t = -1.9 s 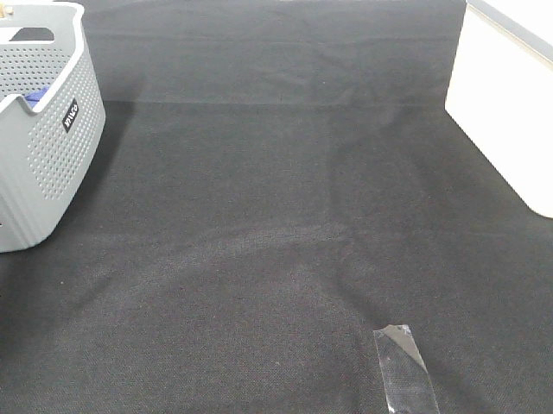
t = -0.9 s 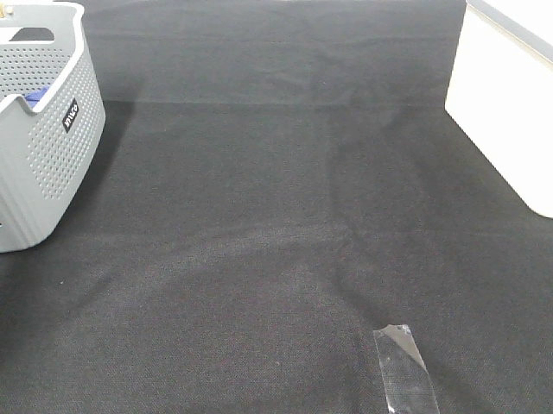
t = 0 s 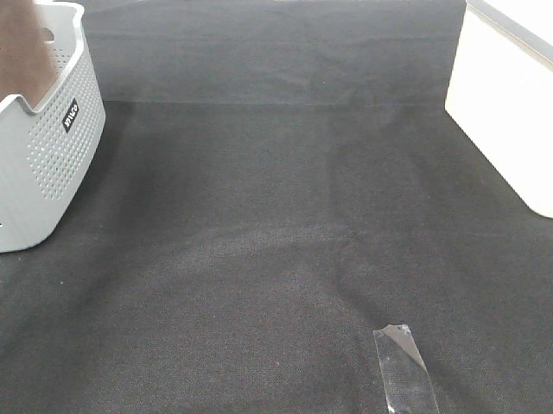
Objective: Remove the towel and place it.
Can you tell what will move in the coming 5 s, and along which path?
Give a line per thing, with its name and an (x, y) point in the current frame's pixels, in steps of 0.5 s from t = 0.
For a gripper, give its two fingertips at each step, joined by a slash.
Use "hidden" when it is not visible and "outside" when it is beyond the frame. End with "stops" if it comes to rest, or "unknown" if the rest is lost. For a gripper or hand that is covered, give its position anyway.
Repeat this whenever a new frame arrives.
brown towel: (19, 53) (67, 46) (112, 43) (139, 46) (166, 49) (177, 50) (177, 49) (180, 49) (185, 59) (204, 50) (225, 89)
right gripper: outside outside (480, 155)/(482, 171) (411, 124)/(430, 143) (342, 93)/(377, 116) (291, 82)/(332, 103) (251, 85)/(291, 98) (263, 80)/(281, 84) (280, 60)/(285, 63) (297, 22)/(301, 26) (276, 114)/(280, 119)

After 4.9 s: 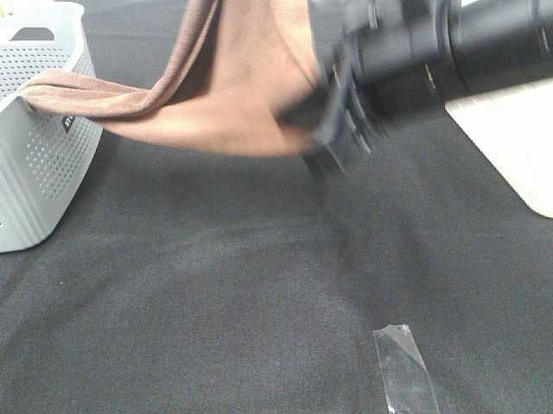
brown towel: (216, 86) (281, 106) (280, 81) (277, 73) (262, 56) (239, 56) (255, 50) (281, 51) (265, 50) (274, 51) (280, 52)

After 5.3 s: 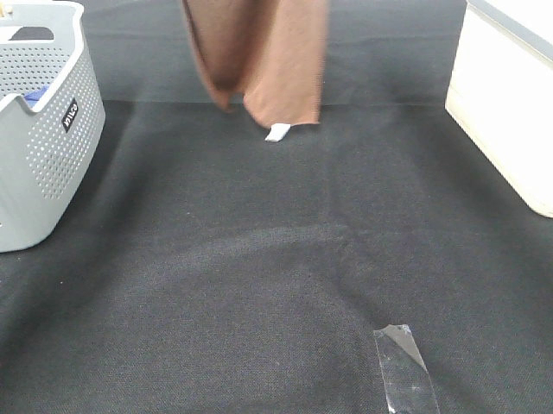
brown towel: (262, 50) (257, 56) (263, 52) (269, 48) (266, 54) (258, 59) (258, 62) (262, 63) (262, 66) (266, 79) (269, 147)
right gripper: outside outside outside outside outside outside outside outside outside (473, 43)/(480, 48) (506, 128)/(512, 134)

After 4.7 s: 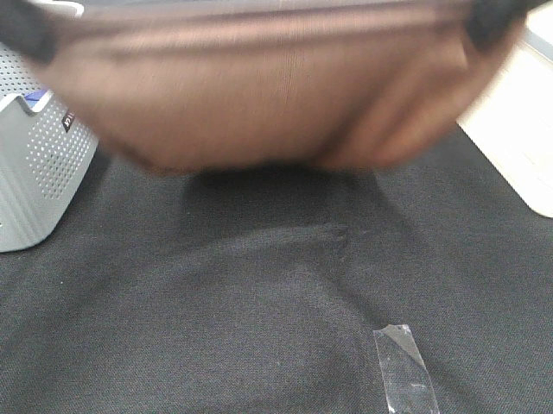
brown towel: (268, 86) (269, 177) (265, 259) (266, 297) (263, 302) (262, 302) (260, 302) (261, 302) (263, 302) stops
left gripper: (45, 60)/(52, 55) outside outside outside outside outside outside outside outside (62, 292)/(149, 306) (94, 230)/(168, 244)
right gripper: (473, 43)/(480, 48) (522, 171)/(528, 177) outside outside outside outside outside outside outside (463, 293)/(531, 289) (470, 226)/(534, 232)

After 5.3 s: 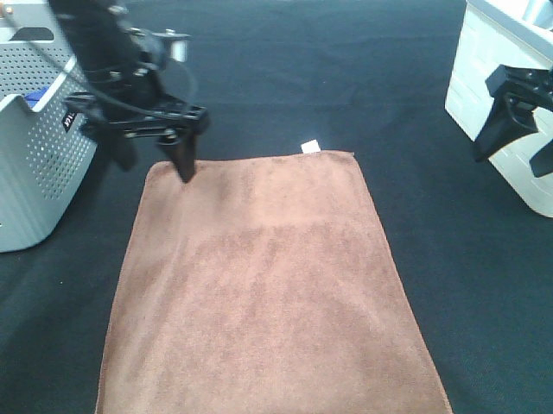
brown towel: (265, 302) (265, 302) (265, 302) (265, 302) (265, 302) (265, 302) (265, 302) (265, 297) (266, 278) (266, 263) (265, 257)
left gripper: (126, 169)/(187, 182) (145, 161)/(197, 169) (115, 166)/(165, 170) (123, 181)/(173, 181) (136, 183)/(185, 181) (164, 180)/(201, 183) (172, 184)/(176, 185) (171, 173)/(176, 174) (175, 128)/(179, 128) (182, 93)/(187, 93) (186, 80)/(190, 79)
right gripper: (477, 160)/(536, 175) (435, 146)/(483, 157) (394, 148)/(431, 159) (358, 160)/(394, 166) (332, 157)/(365, 159) (314, 161)/(342, 155) (329, 161)/(334, 159) (329, 150)/(334, 148) (327, 100)/(332, 99) (329, 69)/(334, 69) (329, 59)/(334, 59)

